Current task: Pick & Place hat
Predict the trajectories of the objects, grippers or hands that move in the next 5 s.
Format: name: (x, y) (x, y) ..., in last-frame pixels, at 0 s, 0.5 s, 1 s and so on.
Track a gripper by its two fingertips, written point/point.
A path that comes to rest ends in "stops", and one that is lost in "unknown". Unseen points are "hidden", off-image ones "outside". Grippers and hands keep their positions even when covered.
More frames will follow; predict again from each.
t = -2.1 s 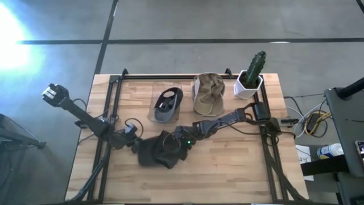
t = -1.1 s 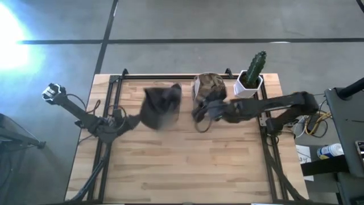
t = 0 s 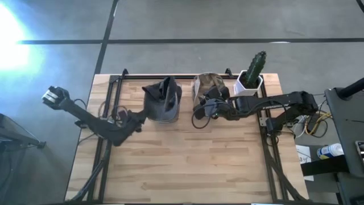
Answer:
dark gray baseball cap: (160, 99) (166, 101) (167, 103) (168, 105) (167, 104) (167, 104) (167, 104) (167, 104) (168, 102) (176, 95) (179, 93)
clear plastic bin: (165, 102) (165, 102) (165, 102) (165, 102) (165, 102) (165, 102) (165, 102) (165, 102) (166, 100) (173, 94) (176, 92)
robot's left gripper: (148, 108)/(148, 108) (158, 112)/(158, 112) (161, 116)/(160, 114) (160, 121)/(161, 119) (146, 112)/(149, 112) (145, 112)/(148, 112) (157, 114)/(158, 117) (145, 127)/(147, 129) (149, 120)/(152, 122) (159, 107)/(162, 110) (160, 115)/(161, 118)
robot's right gripper: (199, 97)/(203, 95) (199, 97)/(203, 95) (189, 101)/(193, 99) (183, 108)/(186, 105) (178, 111)/(181, 108) (179, 106)/(182, 104) (193, 112)/(195, 108) (217, 111)/(219, 109) stops

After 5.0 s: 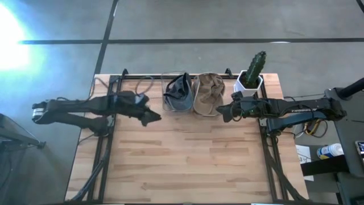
robot's left gripper: (160, 115)/(161, 118) (149, 115)/(147, 119) (144, 122)/(142, 125) (141, 120)/(139, 124) (141, 121)/(139, 124) (142, 120)/(140, 123) (142, 120)/(140, 124) (143, 124)/(142, 129) stops
robot's right gripper: (216, 109)/(218, 107) (214, 113)/(215, 110) (221, 117)/(220, 114) (231, 114)/(230, 110) (232, 115)/(231, 111) (228, 117)/(228, 114) stops

